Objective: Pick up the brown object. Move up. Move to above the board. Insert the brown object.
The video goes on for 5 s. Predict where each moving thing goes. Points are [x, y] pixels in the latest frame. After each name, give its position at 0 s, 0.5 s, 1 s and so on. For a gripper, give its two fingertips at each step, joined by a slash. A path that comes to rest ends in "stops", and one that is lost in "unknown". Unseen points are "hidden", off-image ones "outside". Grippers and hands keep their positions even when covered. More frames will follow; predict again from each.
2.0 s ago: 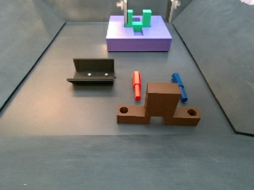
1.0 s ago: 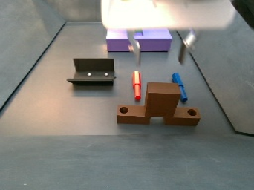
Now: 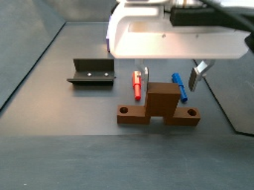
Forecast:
brown T-shaped block with two holes: [160, 106] [162, 106] [168, 105] [170, 103] [168, 101] [170, 87] [186, 35] [181, 6] hidden hidden hidden
gripper: [145, 87]/[188, 88] [146, 99]/[187, 100] [157, 99]/[175, 99] [160, 97]/[177, 98] [157, 93]/[175, 94] [159, 84]/[178, 85] [172, 29]/[198, 29] outside outside outside outside

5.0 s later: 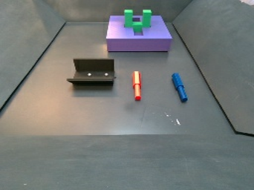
brown T-shaped block with two holes: hidden hidden hidden [156, 0] [150, 1] [145, 1] [142, 3] [139, 5] [137, 11] [137, 17] [137, 18]
gripper: outside outside outside outside outside outside outside outside outside/[136, 0] [136, 5]/[135, 8] [137, 7]/[137, 10]

